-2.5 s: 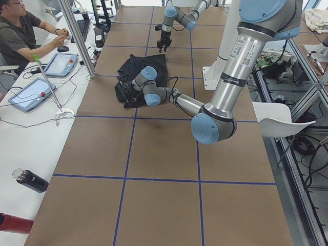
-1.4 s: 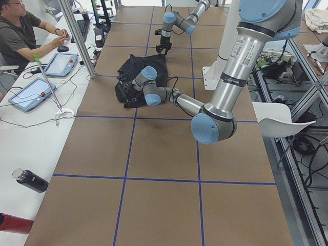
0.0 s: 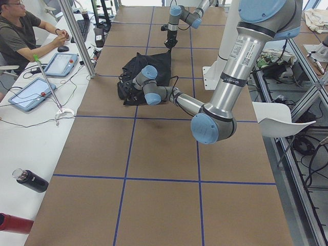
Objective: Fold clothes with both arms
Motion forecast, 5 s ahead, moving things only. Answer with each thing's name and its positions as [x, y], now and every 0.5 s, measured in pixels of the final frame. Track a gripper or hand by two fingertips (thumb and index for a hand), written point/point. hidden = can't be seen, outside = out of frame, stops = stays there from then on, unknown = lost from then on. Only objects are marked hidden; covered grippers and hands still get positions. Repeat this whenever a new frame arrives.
black T-shirt: [147, 78] [157, 76] [166, 74] stops
robot's left gripper: [126, 99]/[123, 95] [130, 92]/[128, 88] [137, 85]/[134, 81] [147, 91]/[144, 86] [160, 95]/[155, 89] [165, 98]/[161, 93] [170, 101]/[165, 95] [173, 101]/[168, 96] [172, 101]/[168, 95] [171, 100]/[167, 95] [165, 94]/[164, 94]
robot's right gripper: [172, 52]/[172, 51] [194, 51]/[194, 51] [202, 51]/[205, 48] [187, 47]/[194, 44] [170, 44]/[178, 43] [166, 45]/[174, 43] stops

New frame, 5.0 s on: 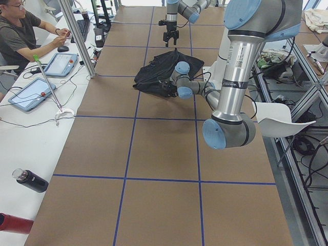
black T-shirt: [169, 73] [160, 77] [150, 81] [145, 83] stops
robot's left gripper: [166, 95]/[166, 95] [140, 91]/[140, 90] [120, 89]/[120, 89] [109, 87]/[109, 86] [117, 93]/[116, 83] [130, 98]/[129, 88] [134, 103]/[133, 92] stops
robot's right gripper: [168, 47]/[175, 45] [168, 47]/[175, 45] [165, 46]/[173, 45] [162, 46]/[169, 46] [161, 56]/[167, 54] [170, 66]/[171, 62] [172, 72]/[169, 68] [169, 76]/[166, 71] [171, 77]/[169, 73] [170, 75]/[170, 75] [169, 71]/[169, 71]

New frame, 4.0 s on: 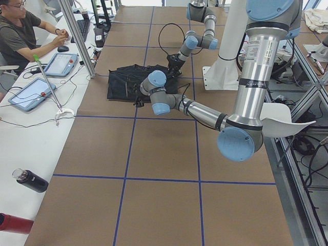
robot's right gripper: [171, 77]/[168, 73] [170, 75]/[170, 75] [169, 72]/[169, 72] [171, 63]/[171, 63] [171, 64]/[171, 63] [172, 67]/[171, 61] [172, 67]/[176, 65] [174, 68]/[178, 67] [172, 69]/[176, 67] [171, 70]/[175, 69] [172, 71]/[173, 71]

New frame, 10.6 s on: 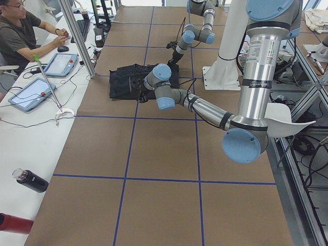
black T-shirt: [144, 81] [144, 81] [144, 81] [144, 81] [144, 81] [146, 80] [147, 80] [148, 79] stops
hand on the left: [64, 36]/[68, 38] [64, 36]/[68, 38] [64, 36]/[67, 38] [63, 36]/[67, 37] [63, 36]/[66, 37] [64, 37]/[67, 38] [63, 37]/[67, 38] [62, 36]/[66, 36] [61, 35]/[65, 35] [59, 35]/[62, 34] [56, 34]/[58, 34]
robot's left gripper: [138, 100]/[136, 89] [138, 100]/[136, 89] [138, 100]/[136, 89] [138, 100]/[136, 89] [138, 100]/[136, 89] [138, 99]/[136, 88] [152, 92]/[147, 82] [173, 94]/[168, 86] [182, 96]/[177, 89] [186, 95]/[181, 88] [188, 94]/[183, 88]
robot's right gripper: [169, 68]/[171, 66] [168, 69]/[172, 66] [168, 69]/[172, 67] [169, 69]/[171, 67] [170, 68]/[170, 68] [171, 65]/[171, 65] [173, 61]/[173, 61] stops

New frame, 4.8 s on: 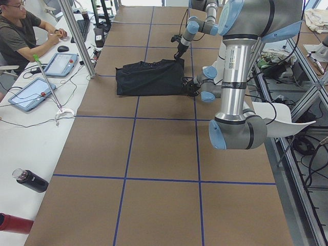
black T-shirt: [151, 78] [151, 78] [151, 78] [157, 77] [165, 75] [169, 73] [172, 71] [171, 71] [169, 71] [167, 72] [164, 73]
hand on the left: [57, 34]/[60, 34] [53, 34]/[54, 34] [50, 34]/[47, 33] [50, 34]/[46, 33] [51, 34]/[48, 32] [53, 34]/[53, 33] [55, 34]/[57, 33] [55, 34]/[58, 33] [56, 34]/[59, 32] [59, 35]/[62, 35] [61, 36]/[65, 37]
robot's left gripper: [187, 94]/[182, 88] [187, 93]/[184, 89] [185, 88]/[185, 88] [191, 79]/[191, 78] [196, 71]/[196, 71] [197, 68]/[197, 68] [197, 69]/[197, 69] [197, 68]/[197, 68] [194, 67]/[193, 67] [182, 69]/[182, 68] [170, 72]/[170, 72]
robot's right gripper: [175, 62]/[175, 61] [175, 62]/[176, 61] [175, 62]/[176, 61] [178, 60]/[178, 59] [188, 53]/[188, 53] [192, 48]/[192, 48] [192, 46]/[192, 46] [192, 45]/[192, 45] [183, 46]/[183, 46] [173, 47]/[173, 47] [166, 51]/[166, 51]

